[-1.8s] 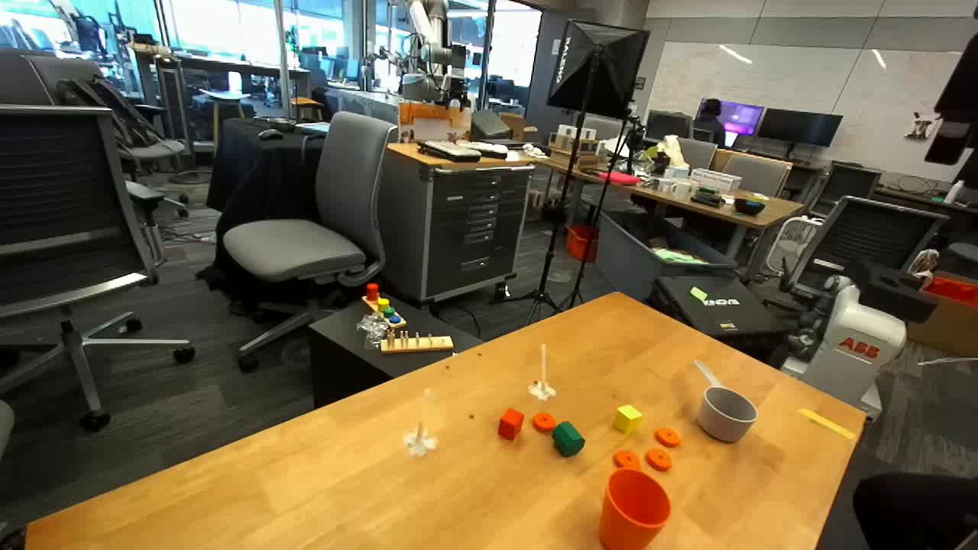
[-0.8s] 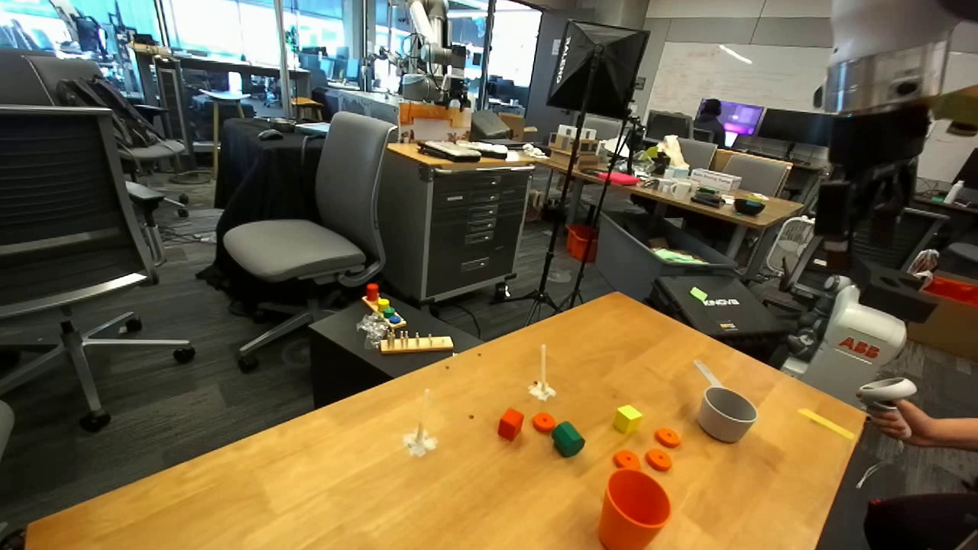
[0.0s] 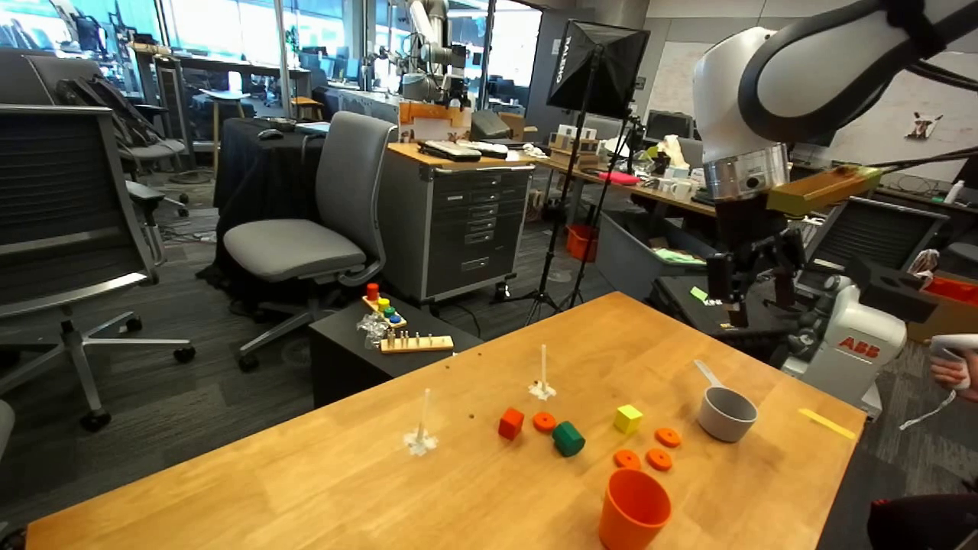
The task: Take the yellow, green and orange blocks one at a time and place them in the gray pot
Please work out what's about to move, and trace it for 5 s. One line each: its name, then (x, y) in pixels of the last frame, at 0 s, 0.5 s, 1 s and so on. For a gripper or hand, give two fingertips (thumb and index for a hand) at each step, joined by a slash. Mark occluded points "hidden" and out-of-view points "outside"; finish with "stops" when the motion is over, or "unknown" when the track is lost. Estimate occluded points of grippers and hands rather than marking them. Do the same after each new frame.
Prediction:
yellow block: (628, 419) (628, 419) (628, 419) (628, 419) (622, 417) (612, 413) stops
human hand: (963, 351)/(932, 362) (940, 396)/(906, 405) (935, 383)/(906, 391) (935, 398)/(907, 406) (935, 411)/(907, 419) (935, 403)/(905, 410) (935, 399)/(905, 406) (937, 396)/(906, 404) (933, 400)/(900, 407) (926, 408)/(892, 413) (926, 410)/(892, 415)
gripper: (786, 303)/(744, 325) (680, 376)/(633, 377) (648, 408)/(603, 411) (663, 390)/(617, 393) (679, 413)/(632, 418) (661, 408)/(616, 414) (651, 403)/(606, 408) (645, 405)/(600, 411) (640, 408)/(595, 414) (639, 408)/(594, 414) (625, 421)/(594, 426)

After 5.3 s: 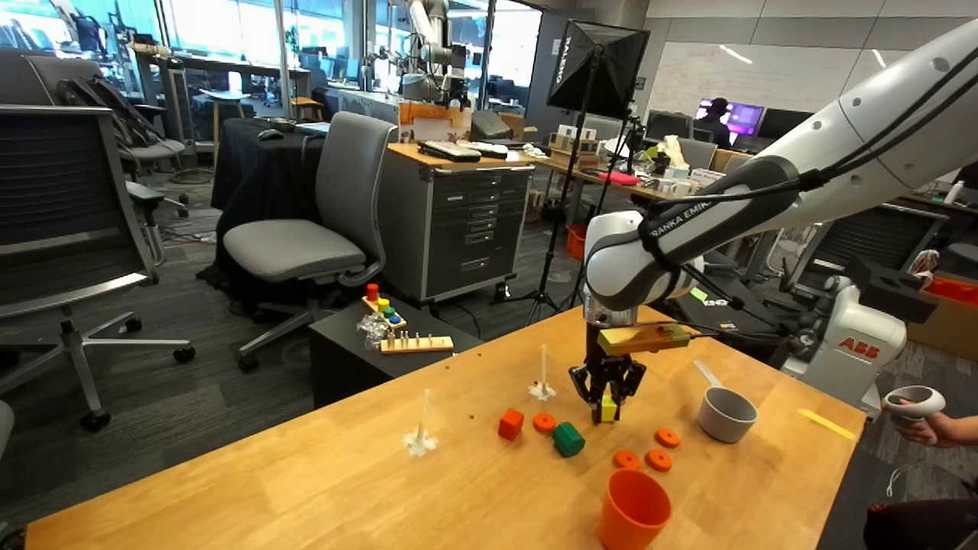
yellow block: (607, 408) (637, 393) (668, 379) (697, 388) (725, 414) stops
human hand: (926, 411)/(892, 416) outside outside outside (970, 347)/(958, 348) (960, 354)/(935, 357) (954, 379)/(908, 370) (920, 383)/(876, 371) (926, 403)/(880, 393) (929, 405)/(884, 394) (934, 388)/(891, 376)
gripper: (614, 419)/(599, 422) (617, 414)/(602, 417) (657, 390)/(641, 392) (741, 376)/(722, 377) (786, 369)/(757, 367) (796, 368)/(739, 365) (702, 402)/(651, 407) (637, 417)/(591, 434) (609, 410)/(566, 428) (595, 430)/(553, 447) (584, 432)/(565, 439)

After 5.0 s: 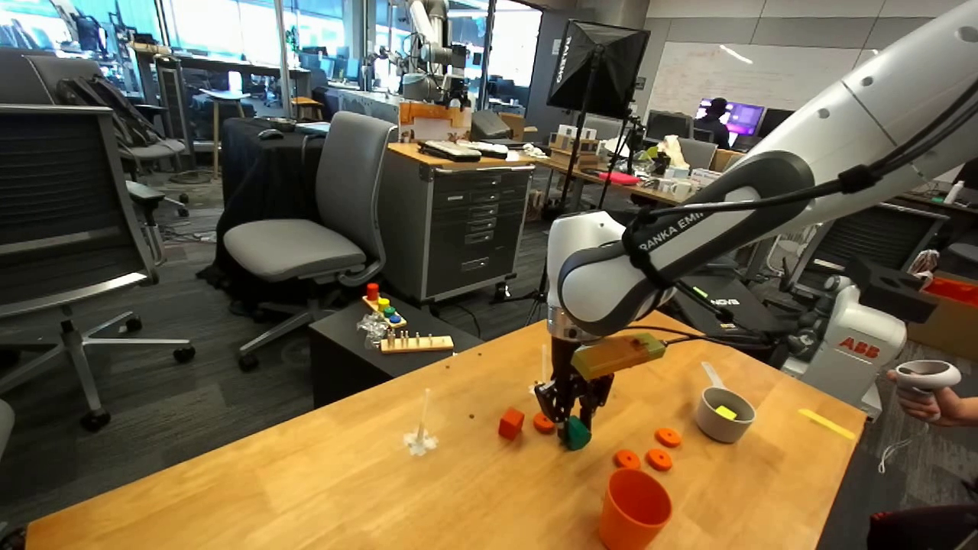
green block: (575, 434) (585, 393) (630, 356) (697, 387) (715, 392) (723, 409) stops
human hand: (934, 388)/(891, 376) (957, 341)/(919, 335) (975, 371)/(961, 377) outside outside (953, 386)/(909, 381) (920, 360)/(881, 355) (899, 354)/(857, 352) (934, 377)/(899, 376) (931, 396)/(890, 378) (920, 403)/(878, 386)
gripper: (584, 432)/(565, 439) (593, 392)/(574, 398) (641, 356)/(621, 359) (709, 390)/(687, 392) (727, 391)/(700, 391) (724, 396)/(673, 395) (647, 403)/(597, 407) (596, 380)/(549, 395) (607, 367)/(566, 389) (613, 379)/(575, 404) (616, 386)/(583, 417)

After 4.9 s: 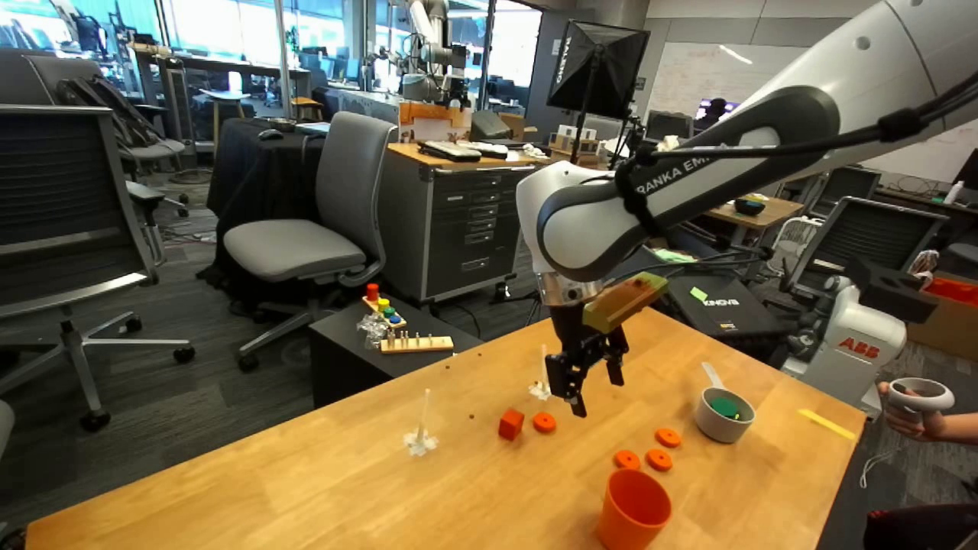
orange block: (510, 423) (510, 423) (510, 423) (510, 423) (510, 423) (510, 423) (510, 423) (515, 410) (545, 371) (580, 328) (667, 352)
human hand: (923, 406)/(880, 388) (912, 393)/(873, 379) (893, 402)/(856, 384) (896, 400)/(863, 387) (935, 370)/(904, 371) (966, 346)/(937, 357) (966, 344)/(937, 353) (970, 307)/(942, 317) outside outside outside
gripper: (617, 384)/(583, 414) (598, 393)/(567, 425) (570, 383)/(537, 415) (559, 388)/(525, 419) (552, 391)/(518, 421) (533, 398)/(501, 427) (523, 413)/(504, 432) (526, 409)/(514, 420) (524, 363)/(510, 372) (577, 320)/(561, 325) (674, 330)/(656, 331)

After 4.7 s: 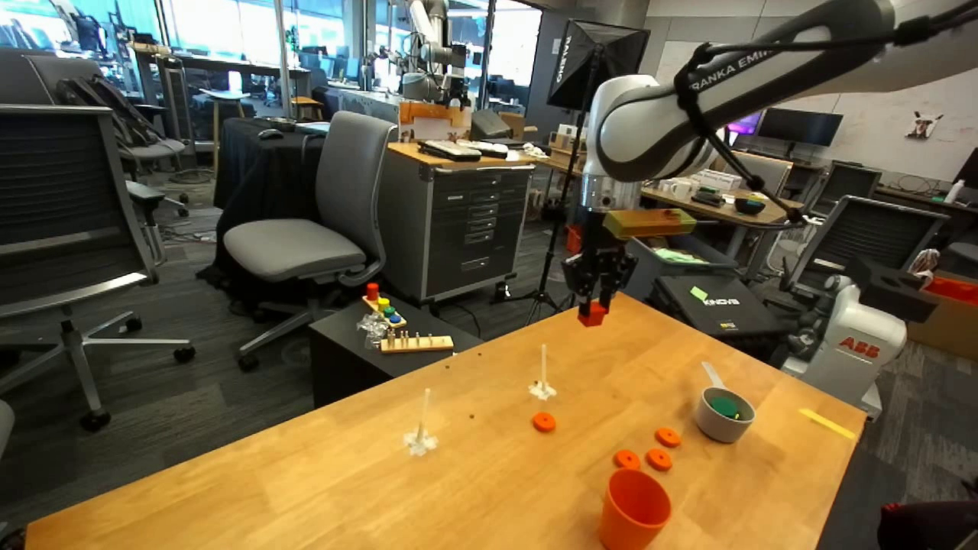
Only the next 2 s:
orange block: (591, 313) (705, 372) (749, 401) (756, 414) (721, 391)
gripper: (601, 313)/(585, 316) (718, 358)/(699, 359) (784, 420)/(763, 423) (768, 411)/(746, 414) (734, 389)/(714, 391)

